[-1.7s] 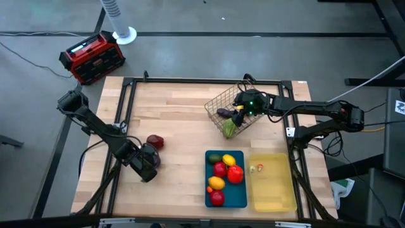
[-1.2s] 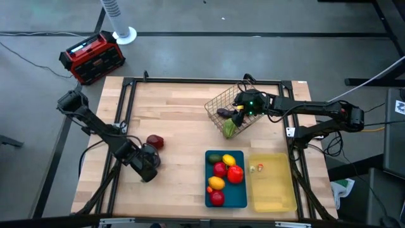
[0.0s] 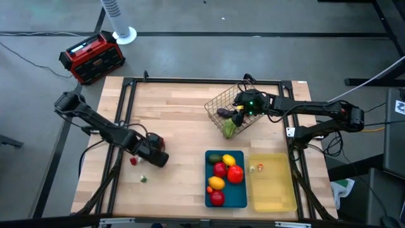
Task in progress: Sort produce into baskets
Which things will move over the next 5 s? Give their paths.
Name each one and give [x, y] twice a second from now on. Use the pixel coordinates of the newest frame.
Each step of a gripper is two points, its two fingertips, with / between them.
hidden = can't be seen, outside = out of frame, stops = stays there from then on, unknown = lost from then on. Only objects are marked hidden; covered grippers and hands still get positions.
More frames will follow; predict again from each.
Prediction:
purple onion: hidden hidden [172, 161] [189, 154] [205, 122] [212, 108] [213, 107] [216, 111] [219, 116] stops
robot's left gripper: [153, 156]/[166, 162] [153, 156]/[165, 162] [162, 160]/[170, 164] [186, 154]/[192, 156] [205, 113]/[210, 118] [210, 105]/[217, 110] [210, 105]/[217, 109] [212, 107]/[218, 112] [211, 105]/[219, 113] [197, 103]/[205, 114] [172, 125]/[178, 136]
robot's right gripper: [228, 111]/[233, 105] [228, 111]/[233, 105] [227, 113]/[232, 106] [224, 118]/[226, 111] stops

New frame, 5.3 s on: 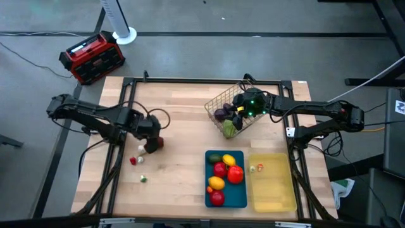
white garlic bulb: [142, 150] [142, 150] hidden hidden hidden hidden [182, 139] [201, 114] [208, 107] [216, 114] [217, 115]
small white and green toy vegetable: [140, 160] [140, 160] [140, 160] hidden hidden [138, 167] stops
robot's left gripper: [149, 133]/[157, 144] [136, 139]/[145, 150] [137, 145]/[146, 154] [140, 149]/[146, 155] [142, 151]/[146, 156] [150, 154]/[154, 159] [182, 137]/[185, 142] [202, 112]/[206, 117] [210, 106]/[214, 110] [212, 106]/[217, 110] [212, 110]/[215, 118]

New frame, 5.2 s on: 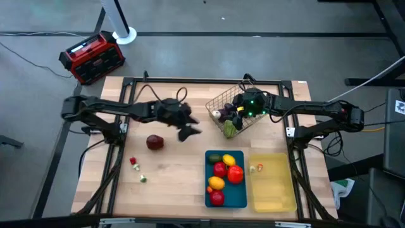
small white and green toy vegetable: [137, 167] hidden hidden hidden hidden hidden hidden hidden [190, 138] [199, 134] [202, 131]
robot's left gripper: [200, 123]/[202, 131] [154, 150]/[161, 156] [129, 165]/[140, 169] [129, 167]/[138, 169] [131, 167]/[139, 169] [133, 168]/[137, 169] [141, 171]/[144, 173] [172, 150]/[174, 151] [190, 139]/[192, 140] [200, 136]/[201, 136] [201, 134]/[202, 134]
robot's right gripper: [224, 117]/[227, 110] [224, 117]/[227, 110] [224, 117]/[227, 110] [224, 117]/[227, 110] [224, 117]/[227, 110] [224, 117]/[227, 110] [224, 117]/[227, 110] [216, 129]/[217, 120] [205, 142]/[204, 131] [202, 142]/[203, 131] [203, 138]/[204, 127]

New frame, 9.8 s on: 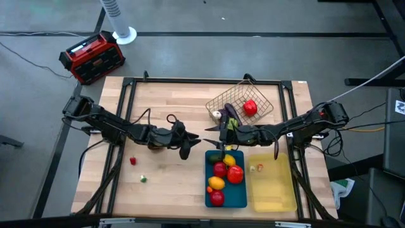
purple onion: [222, 115] hidden hidden hidden [230, 102] stops
white garlic bulb: [216, 115] [216, 115] [216, 115] [218, 110] [221, 102] stops
wire basket: [239, 108] [239, 108] [239, 108] [242, 104] [245, 100] stops
purple eggplant: [234, 113] [234, 113] [234, 113] [235, 110] [238, 105] stops
green leafy vegetable: [230, 127] hidden hidden hidden hidden hidden hidden [234, 115] stops
red bell pepper: [250, 108] [250, 108] [250, 108] [252, 105] [256, 100] stops
robot's right gripper: [204, 139]/[205, 130] [215, 139]/[215, 130] [218, 141]/[215, 133] [223, 138]/[220, 131] [223, 128]/[221, 121] [222, 136]/[217, 129] [223, 142]/[217, 136] [224, 146]/[218, 142] [224, 150]/[218, 146] [225, 149]/[220, 145] [222, 144]/[222, 144]

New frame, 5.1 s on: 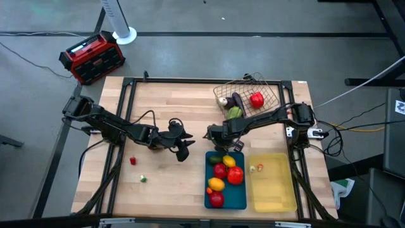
robot's right gripper: [222, 142]/[221, 142] [218, 136]/[217, 135] [229, 138]/[225, 131] [234, 143]/[230, 137] [231, 145]/[226, 140] [230, 141]/[229, 140] [234, 138]/[233, 135] [246, 157]/[245, 155] [255, 173]/[253, 169] [262, 182]/[261, 178] [262, 185]/[259, 174]

